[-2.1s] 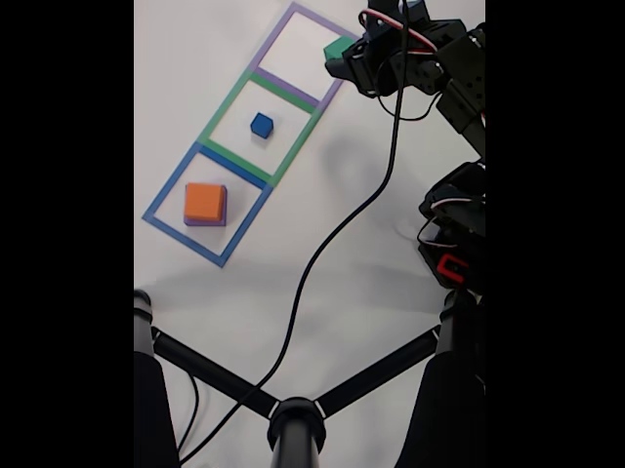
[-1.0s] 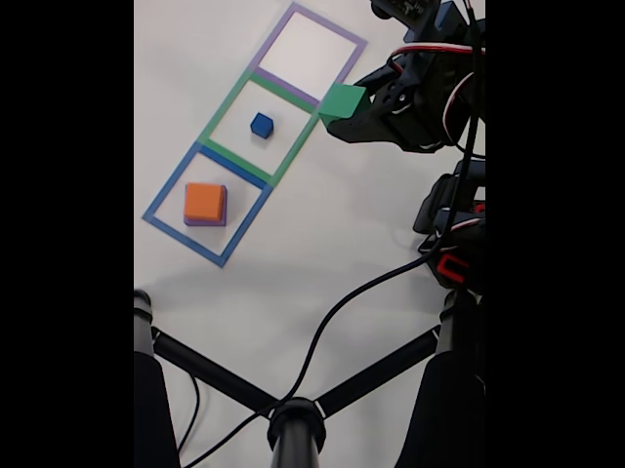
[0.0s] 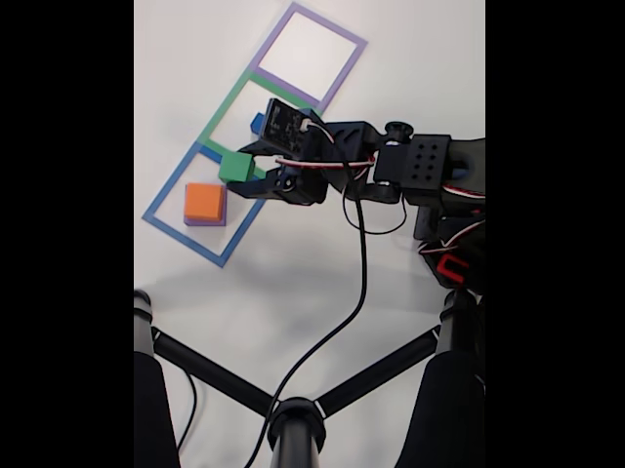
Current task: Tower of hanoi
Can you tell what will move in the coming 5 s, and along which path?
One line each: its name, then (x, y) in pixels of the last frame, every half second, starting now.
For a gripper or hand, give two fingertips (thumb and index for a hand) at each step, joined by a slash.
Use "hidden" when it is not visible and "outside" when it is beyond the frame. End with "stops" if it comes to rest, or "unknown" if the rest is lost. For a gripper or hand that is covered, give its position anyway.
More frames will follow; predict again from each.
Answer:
green cube: (237, 169) (218, 185) (211, 189) (204, 193) (200, 195) stops
black robot gripper: (228, 185)/(238, 151) (209, 202)/(219, 168) (202, 205)/(211, 172) (195, 209)/(203, 176) (191, 213)/(199, 178) (183, 214)/(192, 175) (193, 194)/(202, 155) (236, 146)/(244, 117) (279, 99)/(287, 80) (304, 85)/(318, 66) (290, 119)/(316, 85)

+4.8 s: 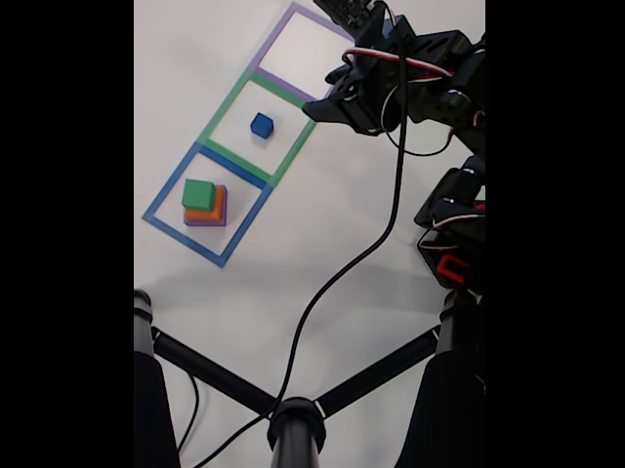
small blue cube: (262, 125) (262, 125) (262, 125) (262, 125) (262, 125) (262, 125) (272, 123) (305, 126) (337, 129) (315, 143) (264, 161)
black robot gripper: (303, 108)/(326, 78) (271, 135)/(300, 97) (262, 141)/(289, 104) (252, 146)/(278, 110) (245, 145)/(266, 113) (252, 133)/(267, 114) (262, 131)/(277, 111) (293, 139)/(307, 113) (324, 146)/(337, 114) (304, 160)/(315, 128) (255, 176)/(264, 147)

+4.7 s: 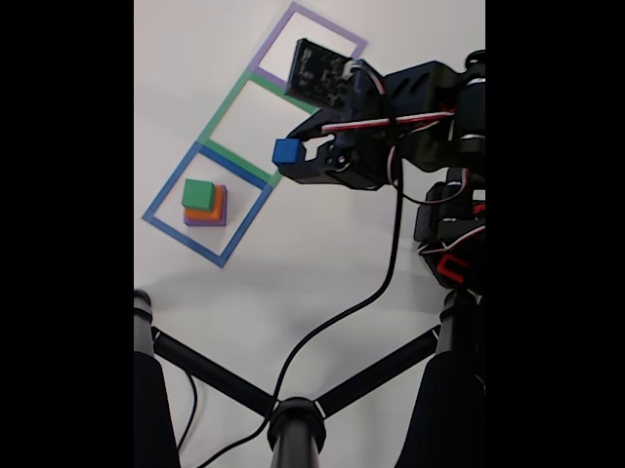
small blue cube: (288, 152) (243, 168) (210, 182) (206, 187) (198, 188) stops
black robot gripper: (278, 169)/(288, 138) (234, 182)/(242, 155) (202, 194)/(209, 169) (198, 198)/(204, 174) (190, 199)/(196, 174) (183, 203)/(190, 174) (176, 211)/(184, 172) (190, 193)/(196, 160) (230, 152)/(233, 137) (271, 132)/(275, 118) (290, 138)/(294, 129)

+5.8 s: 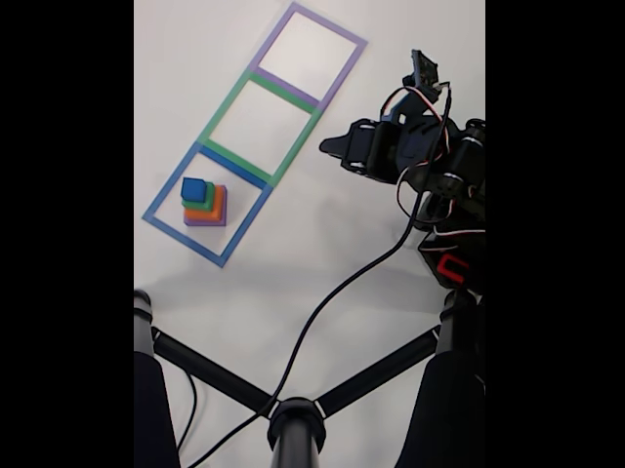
black robot gripper: (320, 147)/(323, 145) (326, 150)/(329, 149) (332, 152)/(336, 152) (338, 154)/(342, 156) stops

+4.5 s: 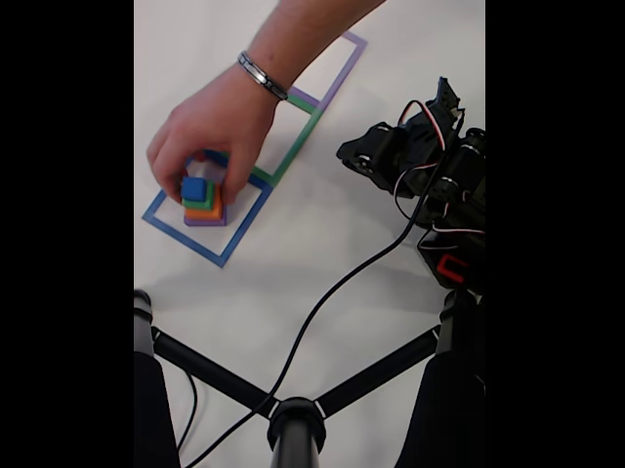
green cube: (198, 195) (200, 194) (201, 194) (199, 158) (272, 66) (315, 29) (314, 34) stops
small blue cube: (194, 190) (196, 189) (196, 188) (195, 149) (271, 54) (316, 14) stops
orange block: (203, 201) (204, 200) (205, 200) (202, 166) (273, 77) (315, 40) stops
large purple block: (205, 206) (206, 206) (207, 206) (204, 174) (272, 85) (313, 49) (311, 54) stops
human hand: (228, 201)/(182, 200) (223, 198)/(183, 202) (228, 199)/(182, 205) (230, 171)/(180, 170) (297, 87)/(251, 76) (335, 56)/(294, 35) (336, 63)/(289, 37) outside outside outside outside

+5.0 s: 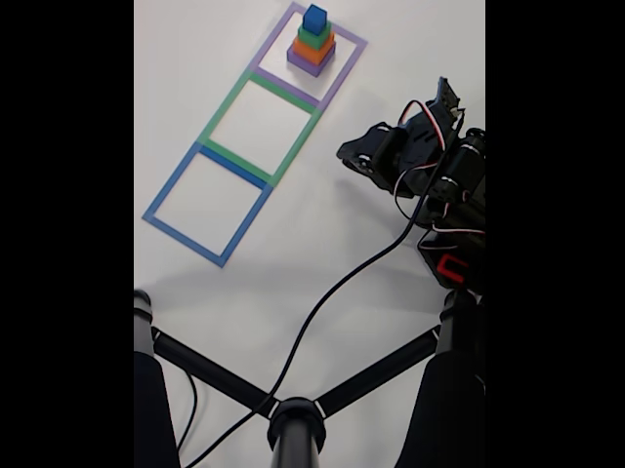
black robot gripper: (338, 154)/(342, 156) (338, 154)/(342, 156) (338, 154)/(342, 156) (336, 142)/(340, 145) (336, 98)/(341, 102) (348, 43)/(353, 46) (366, 38)/(376, 39) (346, 48)/(375, 36) (315, 39)/(360, 15) (300, 37)/(349, 9) (293, 31)/(342, 4)

